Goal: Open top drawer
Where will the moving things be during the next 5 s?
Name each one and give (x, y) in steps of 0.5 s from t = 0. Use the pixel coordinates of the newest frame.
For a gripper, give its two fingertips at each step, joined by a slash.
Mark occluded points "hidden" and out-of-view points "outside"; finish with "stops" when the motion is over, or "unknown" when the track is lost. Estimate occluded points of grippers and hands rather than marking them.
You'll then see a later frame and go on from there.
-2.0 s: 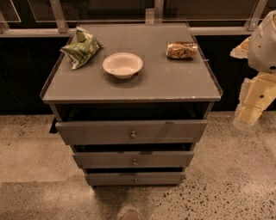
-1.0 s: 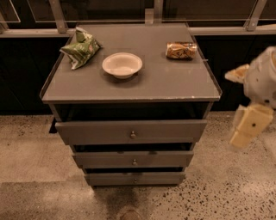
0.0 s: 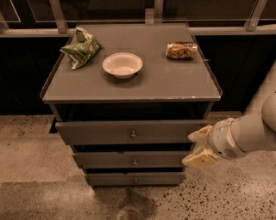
white robot gripper with yellow fingers: (189, 137)/(183, 162) (183, 142)/(179, 159) (177, 147)/(176, 155) (173, 145)/(173, 148) (173, 139)/(172, 142) (175, 135)/(174, 138) (178, 128)/(178, 131) (184, 120)/(183, 122) (185, 112)/(185, 114) (183, 110)/(183, 113) (183, 110)/(183, 113)

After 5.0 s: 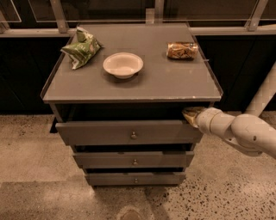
gray top drawer: (132, 121) (132, 122) (132, 125) (132, 129) (132, 133) (131, 136) (131, 138) (131, 140) (131, 142) stops
white robot gripper with yellow fingers: (183, 110)/(183, 113) (182, 113)/(182, 116) (181, 117)/(181, 119) (183, 120)/(182, 122) (183, 123)/(182, 125) (184, 129)/(183, 132) (185, 135)/(184, 138) (190, 140)/(189, 143) (195, 145)/(194, 148) (199, 148)/(198, 151) (200, 147)/(199, 150)

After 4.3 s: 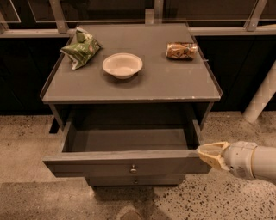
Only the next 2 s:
white robot gripper with yellow fingers: (198, 148)/(198, 151) (200, 147)/(199, 150) (201, 146)/(200, 149) (207, 141)/(198, 155) (225, 128)/(192, 173)

